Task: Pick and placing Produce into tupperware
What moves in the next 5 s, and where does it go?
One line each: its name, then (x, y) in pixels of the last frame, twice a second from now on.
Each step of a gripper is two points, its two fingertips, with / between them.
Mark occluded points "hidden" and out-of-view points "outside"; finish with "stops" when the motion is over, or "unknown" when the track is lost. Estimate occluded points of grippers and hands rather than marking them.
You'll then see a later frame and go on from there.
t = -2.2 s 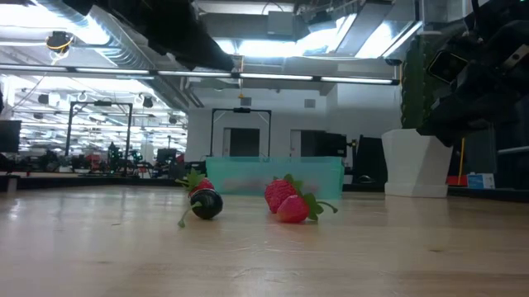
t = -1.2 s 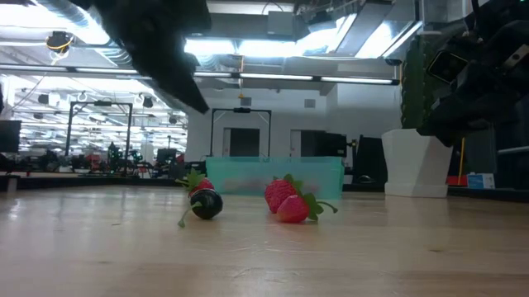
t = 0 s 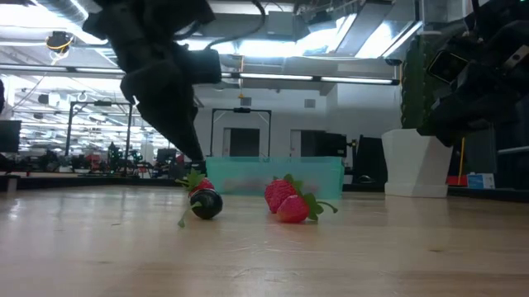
red strawberry with green leaves: (200, 188) (208, 189) (211, 190) (211, 190) (211, 190) (215, 189) (216, 185) (225, 142) (227, 93) (213, 63) (206, 55)
robot's left gripper: (199, 160)/(196, 160) (198, 179)/(196, 179) (198, 181)/(196, 181) (190, 195)/(187, 196) (192, 195)/(190, 194) (189, 195)/(189, 195) (189, 194)/(189, 194) (204, 148)/(204, 148) (208, 105)/(208, 105) (193, 86)/(193, 86) (186, 70)/(186, 70)

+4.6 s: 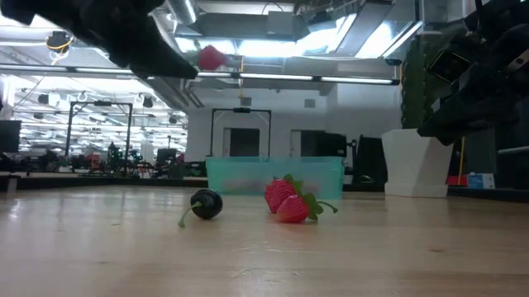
red strawberry with green leaves: (209, 58) (206, 54) (202, 51) (198, 47) (213, 52) (230, 62) (263, 89) (272, 112) (266, 133) (260, 154) (262, 154)
robot's left gripper: (195, 76)/(195, 76) (186, 68)/(186, 68) (188, 75)/(188, 75) (190, 67)/(190, 67) (198, 56)/(198, 56) (228, 82)/(228, 82) (270, 103)/(270, 103) (256, 127)/(256, 127) (250, 139)/(250, 139) (249, 158)/(249, 158) (250, 158)/(250, 158)

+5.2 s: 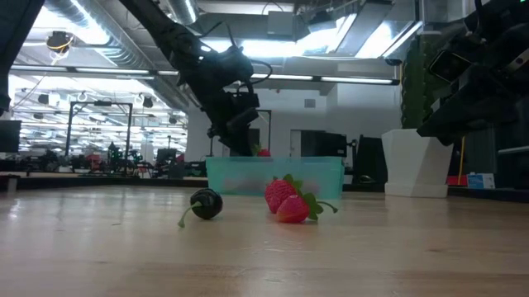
robot's left gripper: (250, 158)/(250, 158) (250, 158)/(252, 158) (264, 129)/(264, 128) (253, 97)/(253, 96) (208, 46)/(208, 46) (178, 46)/(177, 45) (188, 53)/(186, 51) (193, 59)/(187, 47) (207, 54)/(201, 42) (211, 107)/(207, 98) (208, 108)/(205, 93)
robot's right gripper: (432, 124)/(420, 136) (432, 124)/(420, 136) (432, 124)/(420, 136) (432, 123)/(420, 135) (425, 109)/(413, 122) (418, 104)/(407, 116) stops

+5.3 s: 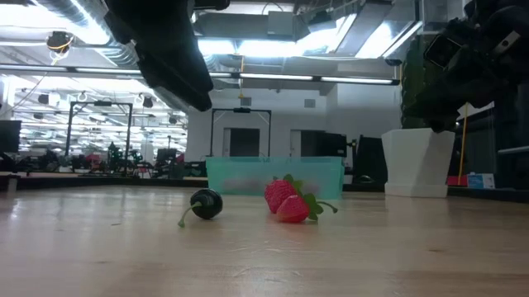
dark cherry with green stem: (206, 204) (206, 204) (209, 202) (213, 203) (223, 203) (223, 203) (220, 204) (217, 204) (213, 204) (209, 204) (205, 204)
robot's left gripper: (203, 107)/(202, 92) (189, 179)/(190, 172) (187, 216)/(191, 213) (187, 223)/(190, 221) (190, 221)/(192, 222) (186, 222)/(185, 223) (170, 185)/(158, 187) (211, 171)/(189, 182) (223, 173)/(193, 185) (225, 177)/(195, 189) (221, 212)/(186, 227)

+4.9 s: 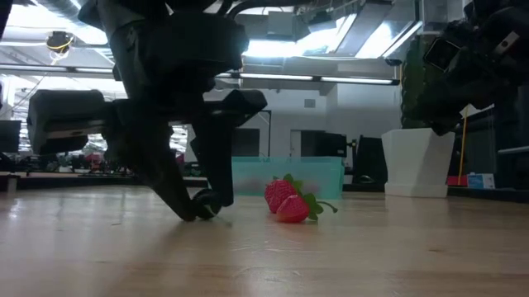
dark cherry with green stem: (206, 204) (201, 205) (201, 205) (190, 159) (183, 130) (176, 105) (183, 81) (194, 65) (205, 60) (217, 77) (248, 104)
robot's left gripper: (220, 212)/(185, 226) (213, 217)/(185, 228) (208, 215)/(189, 222) (198, 172)/(180, 175) (192, 113)/(176, 111) (183, 100)/(169, 98) (197, 82)/(188, 79) (199, 56)/(192, 51) (215, 63)/(214, 59) (219, 78)/(221, 76) (254, 105)/(257, 104)

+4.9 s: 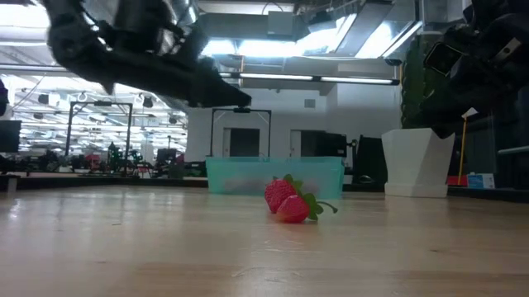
dark cherry with green stem: (243, 100) (268, 121) (275, 139) (269, 154) hidden hidden hidden hidden hidden hidden hidden
robot's left gripper: (246, 101)/(249, 100) (282, 120)/(285, 120) (276, 148)/(279, 149) (269, 157)/(271, 158) (271, 157)/(274, 158) (271, 152)/(277, 152) (280, 155)/(280, 148) (260, 106)/(258, 99) (225, 70)/(220, 60) (205, 61)/(197, 48) (186, 58)/(172, 43)
robot's right gripper: (422, 113)/(411, 125) (426, 120)/(415, 132) (427, 122)/(417, 134) (427, 122)/(417, 134) (426, 122)/(417, 134) (427, 122)/(417, 134) (425, 120)/(415, 132) (419, 109)/(409, 122) (399, 81)/(389, 96) (342, 104)/(333, 112) (304, 139)/(289, 139)

